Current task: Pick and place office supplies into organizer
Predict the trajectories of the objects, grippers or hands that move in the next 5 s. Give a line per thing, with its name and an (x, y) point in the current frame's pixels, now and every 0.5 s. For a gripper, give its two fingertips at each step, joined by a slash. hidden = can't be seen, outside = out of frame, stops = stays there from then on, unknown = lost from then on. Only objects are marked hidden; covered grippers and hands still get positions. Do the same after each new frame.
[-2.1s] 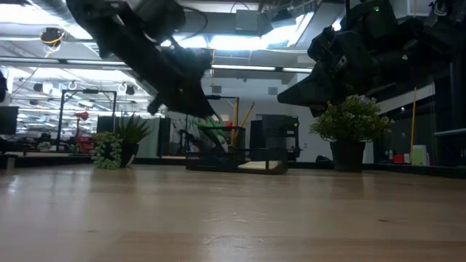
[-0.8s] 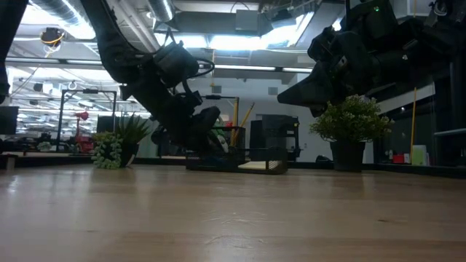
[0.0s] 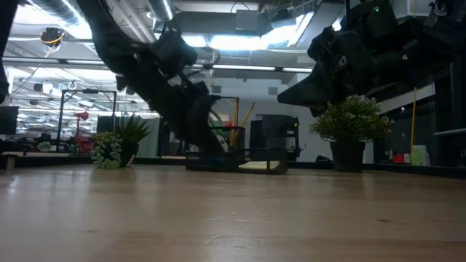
black pen: hidden hidden hidden hidden hidden hidden hidden hidden (125, 131) (171, 91) (229, 51)
robot's left gripper: (211, 147)/(216, 145) (192, 99)/(192, 96) (124, 86)/(112, 84) (3, 128)/outside outside outside outside outside (69, 155)/(63, 156) (184, 93)/(183, 94) (239, 28)/(240, 28)
robot's right gripper: (278, 99)/(278, 99) (278, 99)/(278, 99) (274, 86)/(274, 86) (272, 91)/(272, 91) (270, 85)/(270, 86) (267, 78)/(267, 78) (267, 77)/(267, 78) (267, 78)/(267, 78) (267, 78)/(267, 78) (267, 78)/(267, 78) (269, 83)/(269, 83)

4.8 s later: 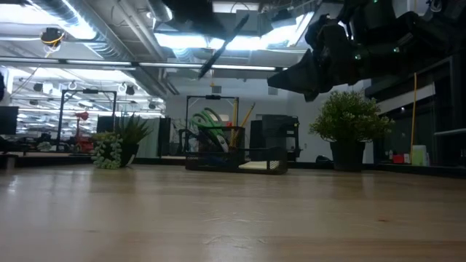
black pen: (224, 47) (237, 58) (251, 70) (226, 78) (224, 94) (226, 106) (228, 116) (230, 125) (228, 130) (218, 139) (218, 140)
robot's left gripper: (227, 41)/(227, 42) (241, 43)/(242, 43) (256, 65)/(257, 65) (224, 60)/(224, 59) (223, 85)/(224, 84) (228, 112)/(228, 111) (231, 119)/(232, 119) (230, 119)/(231, 118) (229, 120)/(231, 119) (229, 119)/(232, 118) (226, 77)/(228, 75)
robot's right gripper: (268, 81)/(268, 82) (270, 81)/(270, 81) (273, 88)/(273, 88) (279, 95)/(279, 95) stops

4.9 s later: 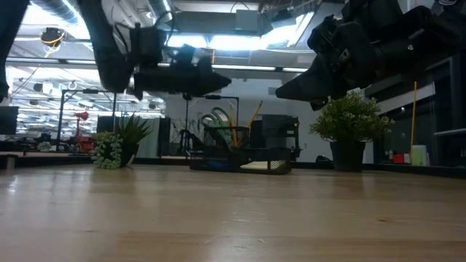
robot's left gripper: (226, 83)/(229, 81) (210, 52)/(210, 51) (157, 41)/(157, 41) (135, 46)/(135, 46) (134, 56)/(134, 56) (134, 66)/(134, 66) stops
robot's right gripper: (277, 94)/(277, 94) (277, 93)/(276, 94) (275, 89)/(275, 89) (271, 68)/(270, 68) (292, 17)/(292, 17) (345, 8)/(344, 9) (362, 51)/(361, 51) (362, 51)/(361, 51) (376, 47)/(375, 48) (384, 52)/(383, 53) (384, 53)/(383, 54)

